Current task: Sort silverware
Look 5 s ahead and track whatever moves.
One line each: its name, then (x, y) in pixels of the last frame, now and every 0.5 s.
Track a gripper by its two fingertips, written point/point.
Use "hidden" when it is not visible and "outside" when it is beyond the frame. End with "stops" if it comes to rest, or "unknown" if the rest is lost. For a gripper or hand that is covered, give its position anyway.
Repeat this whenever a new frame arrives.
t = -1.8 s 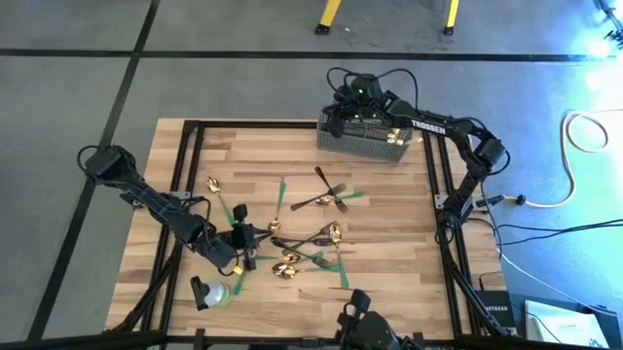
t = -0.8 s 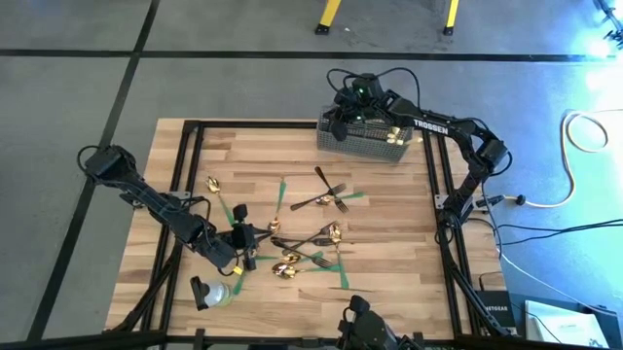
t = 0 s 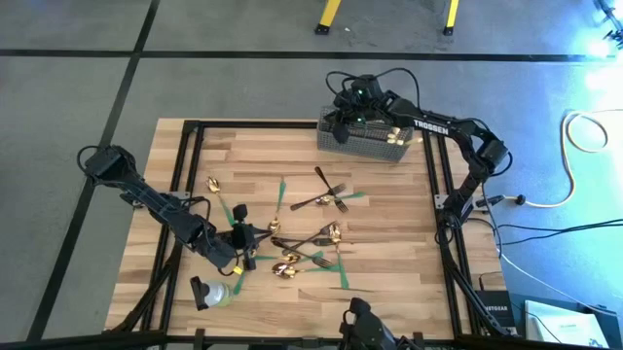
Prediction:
robot's left gripper: (272, 232)/(272, 232) (272, 232)/(272, 232) (272, 232)/(272, 232) (273, 234)/(273, 234) (273, 235)/(273, 235) (276, 232)/(276, 232) (287, 213)/(288, 216) (309, 200)/(313, 210) (311, 201)/(314, 211) (312, 192)/(314, 202) (322, 191)/(325, 201)
robot's right gripper: (325, 124)/(325, 124) (326, 123)/(326, 123) (325, 126)/(326, 123) (322, 126)/(326, 118) (328, 104)/(334, 94) (334, 122)/(339, 113) (340, 175)/(342, 169) (339, 195)/(341, 188) stops

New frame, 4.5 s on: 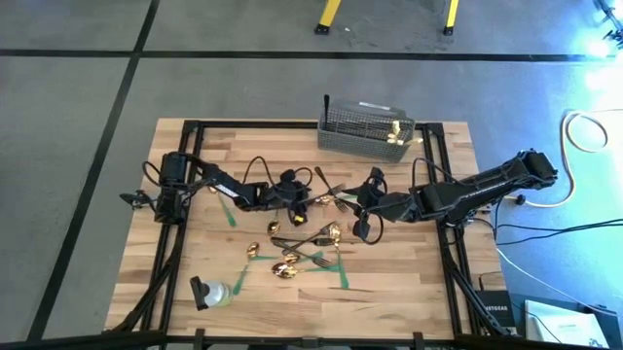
dark metal fork: (318, 197) (318, 198) (318, 199) (318, 199) (315, 200) (310, 201) (303, 199) (294, 194) (288, 210) (291, 212) (295, 212)
dark metal fork: (332, 190) (333, 192) (335, 193) (336, 195) (327, 201) (320, 208) (320, 212) stops
gold spoon with green handle: (340, 197) (342, 199) (344, 201) (346, 202) (339, 208) (335, 217) stops
robot's left gripper: (312, 192)/(314, 202) (322, 191)/(325, 201) (320, 194)/(322, 200) (322, 205)/(322, 205) (306, 199)/(306, 199) (300, 195)/(300, 195) (293, 181)/(293, 181) (295, 190)/(295, 190) (296, 213)/(296, 213) (295, 213)/(295, 213) (300, 214)/(300, 214)
robot's right gripper: (340, 200)/(342, 193) (340, 200)/(342, 193) (340, 200)/(342, 194) (341, 200)/(343, 194) (340, 202)/(342, 196) (336, 206)/(338, 200) (330, 200)/(332, 194) (327, 194)/(329, 189) (312, 203)/(313, 198) (302, 199)/(304, 194) (300, 198)/(301, 193)

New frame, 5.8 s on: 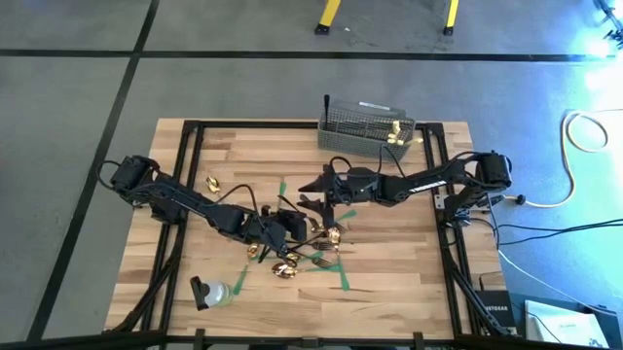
dark metal fork: (298, 211) (298, 211) (298, 211) (298, 211) (296, 213) (295, 211) (296, 204) (301, 185) (310, 150) (319, 115) (324, 97)
robot's left gripper: (305, 214)/(305, 214) (305, 214)/(305, 214) (306, 215)/(306, 215) (306, 214)/(306, 214) (306, 214)/(306, 214) (310, 218)/(306, 217) (309, 224)/(303, 226) (297, 233)/(295, 242) (288, 233)/(290, 244) (288, 234)/(290, 247) (288, 238)/(289, 251)
robot's right gripper: (297, 202)/(298, 191) (288, 206)/(288, 193) (282, 209)/(282, 197) (282, 206)/(282, 205) (282, 206)/(282, 206) (282, 206)/(282, 206) (283, 197)/(283, 197) (290, 181)/(290, 181) (305, 125)/(305, 125) (320, 87)/(320, 87) (320, 81)/(320, 81)

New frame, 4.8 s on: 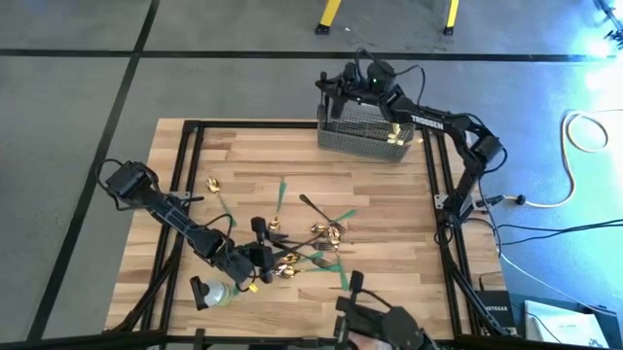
dark metal fork: (323, 98) (326, 96) (329, 95) (331, 100) (328, 109) (327, 114) stops
robot's right gripper: (316, 83)/(316, 83) (321, 83)/(321, 83) (324, 84)/(324, 84) (328, 89)/(328, 89) (321, 97)/(321, 97) (320, 104)/(320, 104) (320, 103)/(320, 103) (320, 105)/(321, 102) (326, 84)/(328, 80) (335, 137)/(335, 130) (338, 188)/(336, 182)

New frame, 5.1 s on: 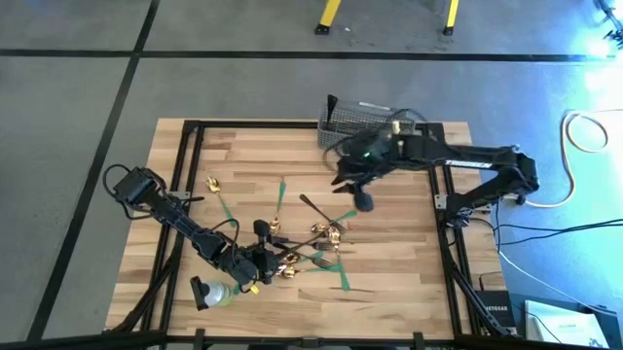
dark metal fork: (323, 213) (323, 213) (323, 213) (323, 213) (323, 213) (323, 213) (321, 215) (315, 201) (309, 183) (308, 163) (314, 139)
gold spoon with green handle: (334, 221) (334, 221) (334, 221) (334, 221) (334, 221) (334, 221) (334, 220) (328, 224) (321, 228) (318, 232) (319, 234)
robot's right gripper: (333, 191)/(332, 185) (326, 204)/(326, 199) (324, 207)/(324, 202) (322, 216)/(323, 211) (323, 217)/(325, 212) (324, 218)/(325, 214) (324, 216)/(324, 216) (321, 216)/(321, 216) (310, 197)/(310, 196) (307, 158)/(307, 158) (312, 124)/(312, 124)

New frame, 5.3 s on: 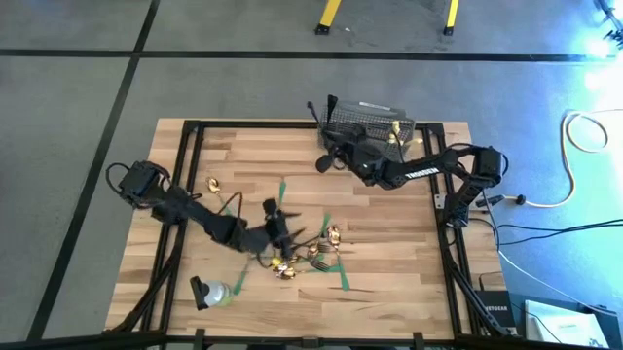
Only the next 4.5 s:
dark metal fork: (318, 124) (321, 113) (324, 101) stops
robot's left gripper: (301, 214)/(305, 226) (312, 144)/(318, 155) (312, 100)/(320, 109) (316, 93)/(320, 97) (319, 90)/(319, 90) (321, 89)/(321, 89) (317, 86)/(317, 86) (322, 83)/(322, 83) (328, 86)/(328, 86) (330, 88)/(330, 88)
robot's right gripper: (322, 133)/(322, 133) (336, 122)/(337, 121) (328, 109)/(328, 109) (331, 108)/(331, 108) (334, 103)/(334, 103) (331, 106)/(331, 106) (330, 106)/(330, 106) (329, 106)/(329, 105) stops

